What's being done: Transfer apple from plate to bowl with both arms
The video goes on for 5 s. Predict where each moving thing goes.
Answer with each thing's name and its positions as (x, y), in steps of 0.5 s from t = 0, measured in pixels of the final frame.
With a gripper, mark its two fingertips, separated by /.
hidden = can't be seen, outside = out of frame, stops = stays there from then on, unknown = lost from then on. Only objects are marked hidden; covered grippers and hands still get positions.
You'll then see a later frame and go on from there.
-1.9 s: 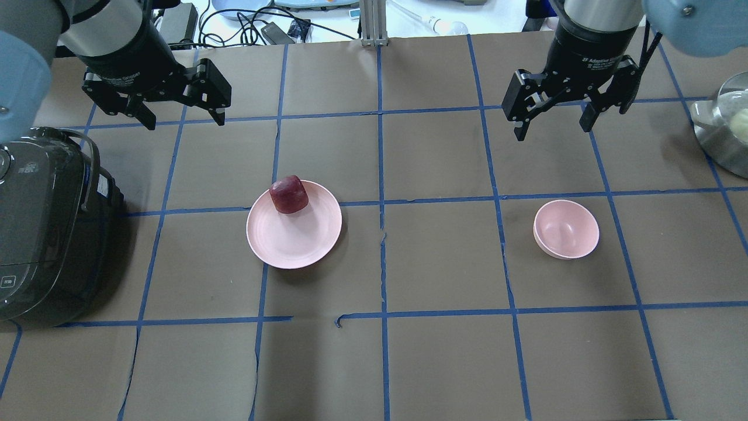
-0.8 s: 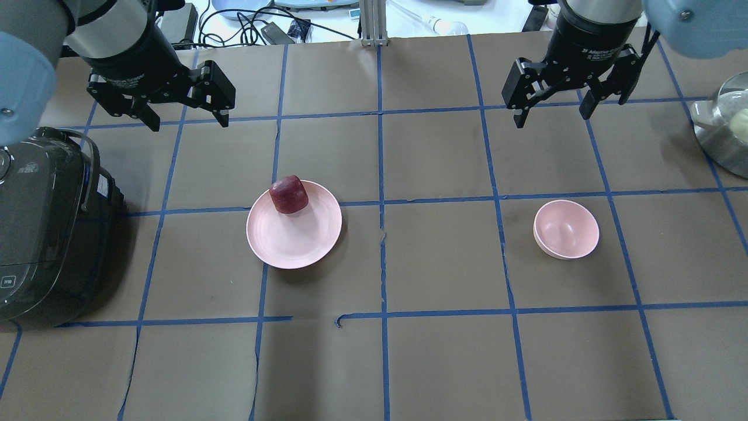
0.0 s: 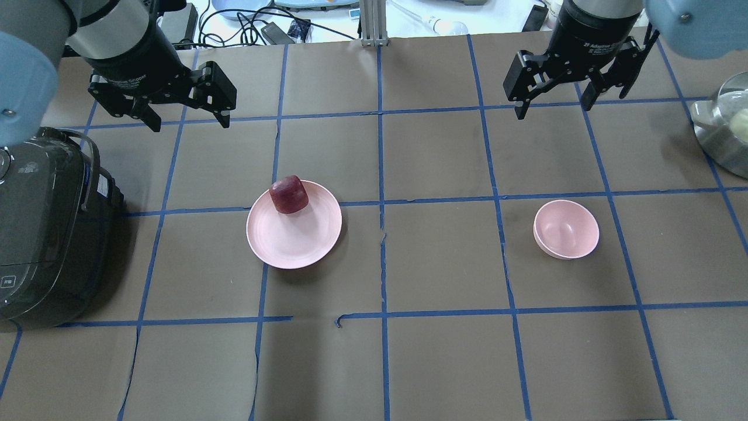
robot's left gripper: (163, 127)/(225, 123) (163, 127)/(226, 123) (163, 128)/(226, 123) (164, 128)/(226, 124) (190, 147)/(247, 140) (233, 171)/(280, 155) (258, 186)/(297, 163) (274, 192)/(310, 171) (272, 198)/(308, 180) (276, 201)/(314, 185) (283, 197)/(323, 190)
robot's right gripper: (521, 115)/(581, 107) (523, 117)/(583, 109) (528, 122)/(589, 114) (531, 132)/(594, 123) (530, 131)/(591, 123) (572, 127)/(628, 117) (588, 173)/(633, 161) (580, 209)/(620, 198) (573, 222)/(607, 214) (575, 229)/(596, 225) (583, 217)/(585, 216)

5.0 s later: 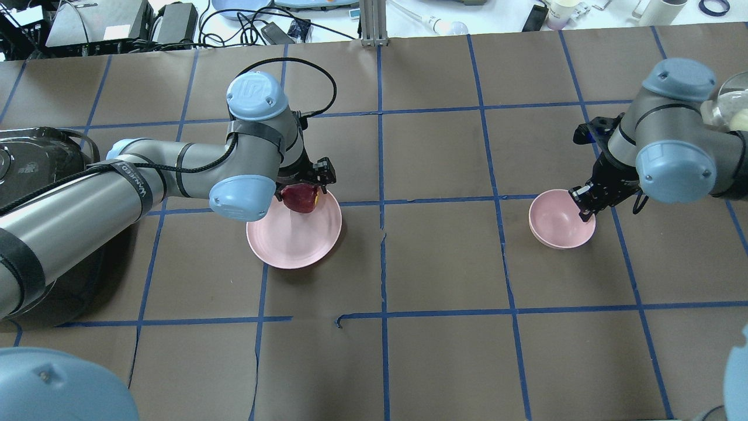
red apple: (302, 195) (301, 194) (300, 194) (299, 193) (298, 189) (317, 178) (371, 180) (425, 202) (445, 217) (449, 223) (450, 229)
small pink bowl: (561, 219) (509, 200) (457, 211) (452, 228) stops
robot's left gripper: (283, 197)/(323, 190) (281, 196)/(321, 196) (277, 192)/(317, 197) (279, 194)/(317, 199) (284, 189)/(315, 193) (293, 177)/(327, 177) (345, 175)/(381, 170) (405, 206)/(442, 198) (426, 222)/(461, 214) (431, 224)/(466, 218) (429, 224)/(469, 218)
robot's right gripper: (583, 217)/(585, 217) (528, 199)/(530, 199) (480, 212)/(481, 212) (475, 230)/(476, 230) (469, 231)/(480, 231) (473, 189)/(515, 186) (526, 122)/(579, 119) (572, 104)/(628, 106) (583, 106)/(640, 106) stops

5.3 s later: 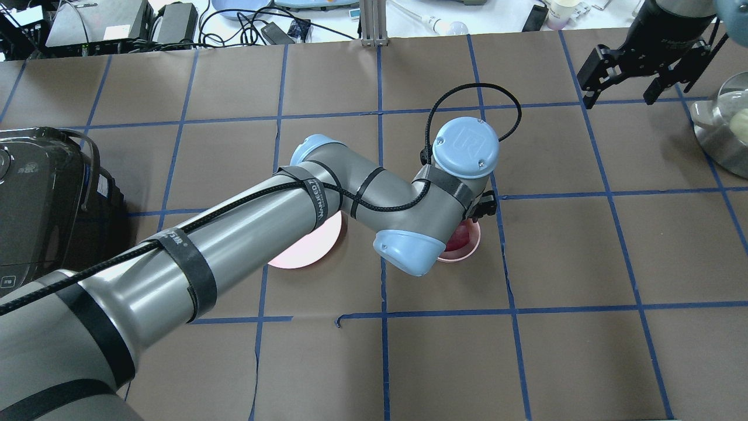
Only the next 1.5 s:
robot's left gripper: (428, 223)/(472, 216) (406, 193)/(453, 186) (301, 144)/(352, 140) (200, 117)/(259, 113)
robot's right gripper: (589, 104)/(645, 101) (591, 97)/(649, 93) (547, 100)/(607, 98) (503, 114)/(564, 111)

